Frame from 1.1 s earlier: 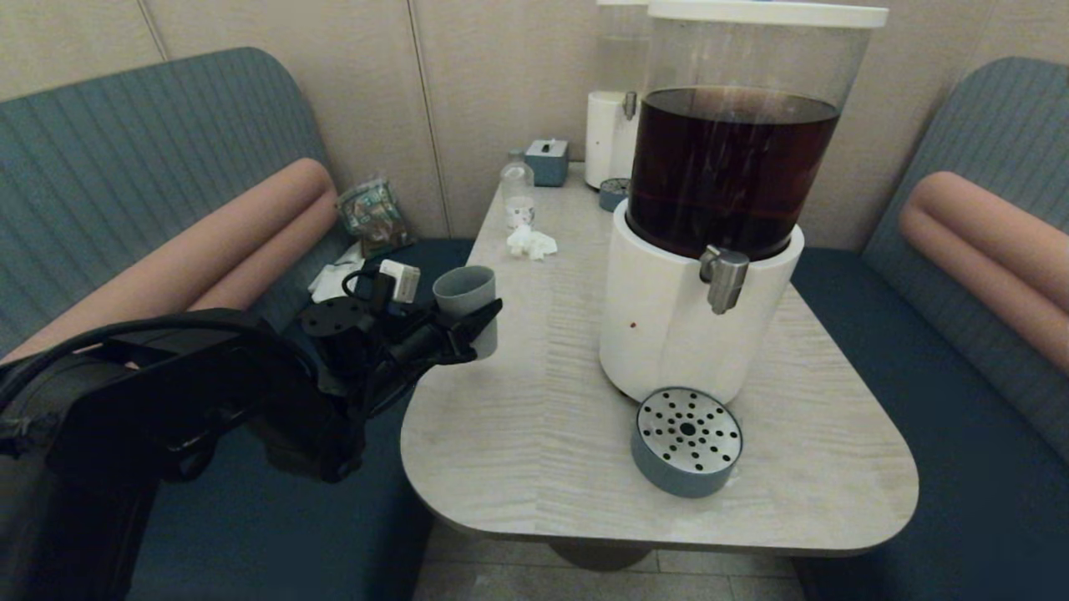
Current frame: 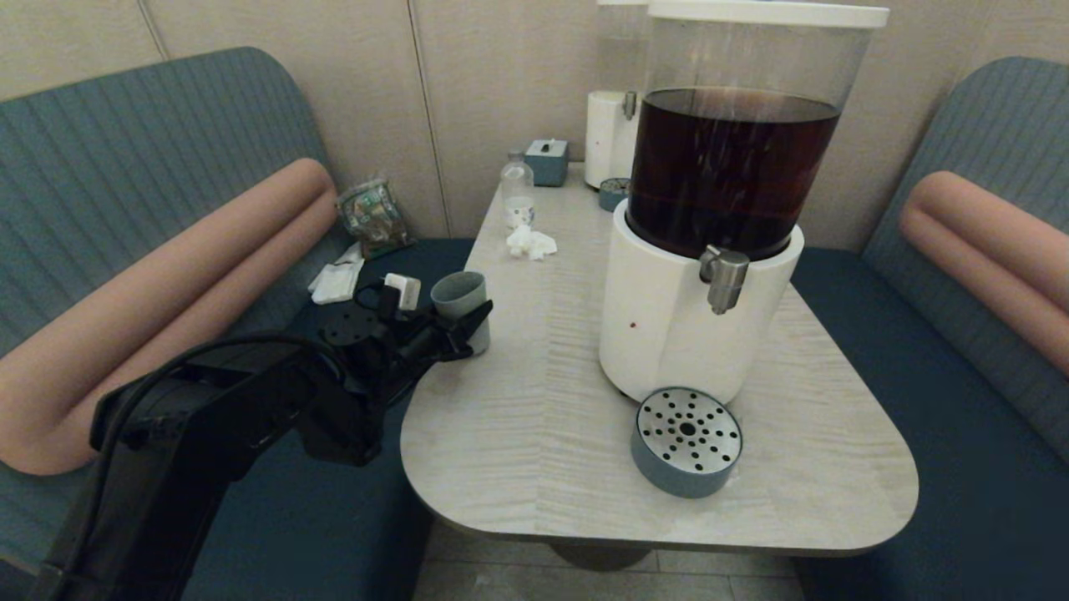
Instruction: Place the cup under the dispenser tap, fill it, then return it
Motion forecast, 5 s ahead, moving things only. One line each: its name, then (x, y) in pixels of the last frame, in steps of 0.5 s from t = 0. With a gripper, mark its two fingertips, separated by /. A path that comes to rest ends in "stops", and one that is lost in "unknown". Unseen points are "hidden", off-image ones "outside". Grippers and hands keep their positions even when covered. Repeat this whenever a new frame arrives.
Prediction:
robot's left gripper: (460, 292)/(488, 300) (461, 293)/(489, 302) (461, 294)/(489, 302) (460, 295)/(488, 304) (456, 293)/(490, 303) (452, 291)/(494, 303) (444, 308)/(490, 322) (432, 321)/(481, 335) (421, 347)/(467, 366) (332, 305)/(334, 306) outside

